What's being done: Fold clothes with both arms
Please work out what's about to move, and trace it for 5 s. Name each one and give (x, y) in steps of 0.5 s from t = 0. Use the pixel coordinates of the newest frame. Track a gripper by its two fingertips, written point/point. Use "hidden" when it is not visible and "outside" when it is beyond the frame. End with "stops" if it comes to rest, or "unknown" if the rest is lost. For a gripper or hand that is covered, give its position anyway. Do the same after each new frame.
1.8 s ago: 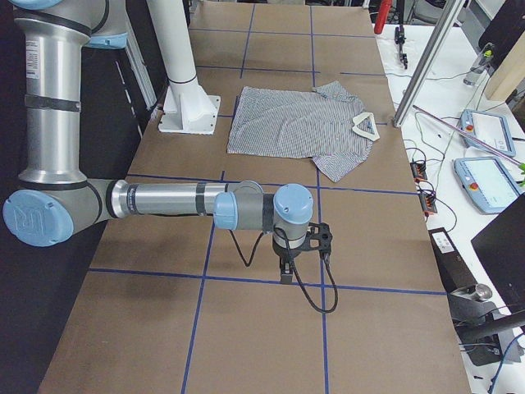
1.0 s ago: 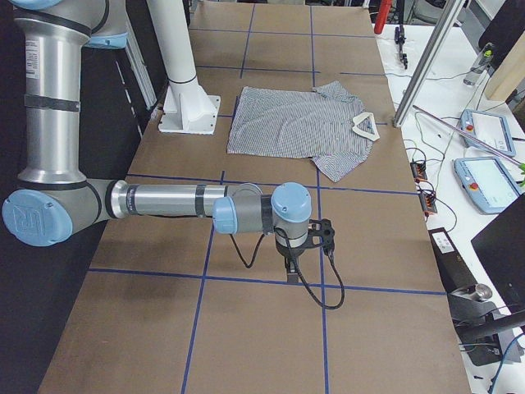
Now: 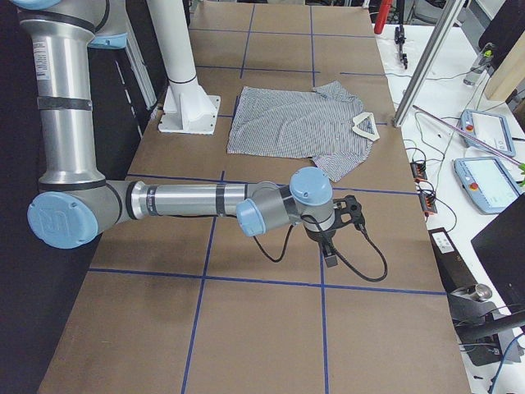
robot's left gripper: outside outside (339, 10)/(330, 17) (340, 28)/(334, 33) (340, 41)/(334, 47) stops
robot's right gripper: (326, 232)/(335, 259) (345, 202)/(358, 227) (354, 165)/(365, 188) (360, 140)/(363, 161) (356, 143)/(356, 161) (344, 160)/(346, 173) (341, 168)/(342, 179) (338, 174)/(339, 184) (338, 174)/(338, 184) (336, 174)/(337, 184) (334, 176)/(335, 185)

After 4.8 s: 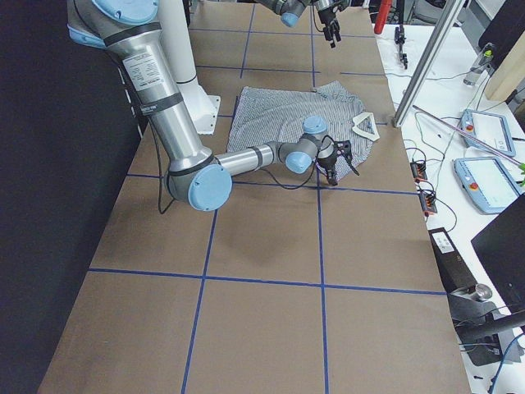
robot's right gripper: (334, 175)/(335, 185) (333, 177)/(334, 185) (335, 179)/(335, 179) (340, 167)/(340, 168) (339, 142)/(339, 142) (336, 130)/(336, 130) (337, 131)/(336, 131) (344, 122)/(342, 132) (342, 125)/(342, 140) (340, 133)/(340, 144) (336, 139)/(336, 151)

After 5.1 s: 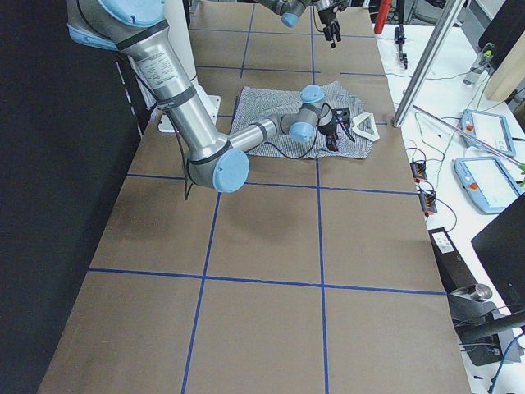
robot's left gripper: (338, 44)/(333, 50) (338, 44)/(333, 50) (338, 44)/(333, 50) (338, 44)/(333, 50) (338, 44)/(333, 50) (338, 45)/(333, 51) (342, 48)/(338, 54) (339, 61)/(338, 66) (338, 69)/(338, 75) (339, 74)/(338, 80) (336, 78)/(336, 84)
robot's right gripper: (335, 140)/(335, 151) (333, 144)/(333, 152) (331, 144)/(331, 144) (327, 142)/(327, 142) (321, 137)/(321, 140) (319, 123)/(319, 138) (339, 127)/(343, 144) (346, 139)/(351, 157) stops

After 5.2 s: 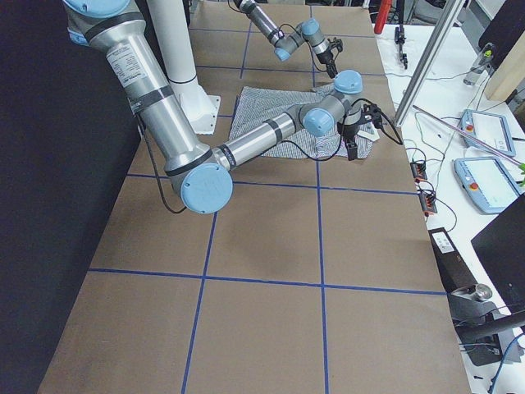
robot's left gripper: (336, 79)/(336, 85) (337, 81)/(337, 86) (336, 82)/(336, 87) (336, 85)/(336, 85) (338, 85)/(338, 85) (340, 94)/(340, 95) (338, 106)/(338, 106) (336, 103)/(336, 107) (323, 84)/(320, 92) (296, 72)/(292, 77) (261, 78)/(259, 84)
robot's right gripper: (345, 141)/(351, 159) (346, 142)/(351, 160) (346, 142)/(351, 160) (345, 142)/(351, 161) (345, 143)/(351, 161) (346, 143)/(351, 162) (347, 146)/(352, 164) (345, 144)/(350, 162) (321, 123)/(322, 140) (271, 110)/(268, 126) (249, 113)/(243, 128)

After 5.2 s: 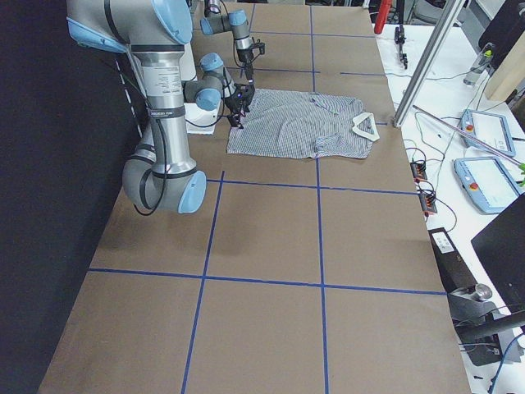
robot's left gripper: (253, 83)/(252, 88) (251, 85)/(250, 89) (251, 87)/(250, 91) (249, 88)/(248, 92) (247, 89)/(246, 93) (246, 91)/(246, 91) stops
robot's right gripper: (248, 113)/(242, 129) (248, 113)/(243, 129) (248, 113)/(243, 129) (248, 113)/(243, 129) (248, 114)/(243, 129) (249, 115)/(243, 130) (245, 121)/(240, 135) (239, 138)/(236, 148) (238, 144)/(235, 152) stops

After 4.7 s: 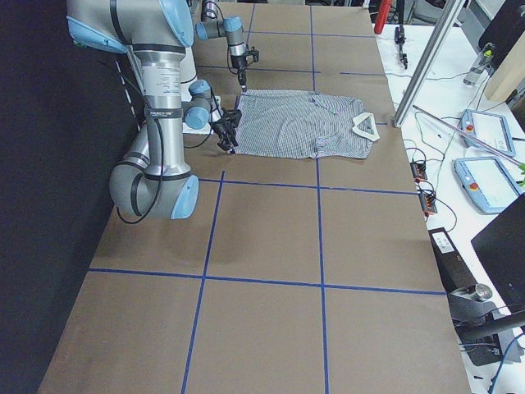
striped polo shirt: (300, 125) (300, 125) (300, 124) (298, 121) (286, 114) (293, 115) (303, 118) (312, 120) (312, 122) stops
robot's left gripper: (245, 93)/(245, 93) (245, 93)/(245, 93) (245, 93)/(245, 93) (238, 76)/(238, 76) (241, 46)/(241, 46) (272, 50)/(272, 50) (306, 52)/(306, 52) (329, 63)/(329, 63) (337, 78)/(337, 78) (333, 84)/(333, 87) (324, 70)/(321, 79)
robot's right gripper: (236, 147)/(234, 154) (235, 148)/(233, 153) (234, 148)/(234, 148) (234, 130)/(234, 130) (228, 104)/(228, 104) (259, 97)/(259, 97) (303, 109)/(303, 109) (333, 128)/(333, 128) (347, 142)/(347, 143) (343, 148)/(342, 149) (345, 142)/(345, 154)

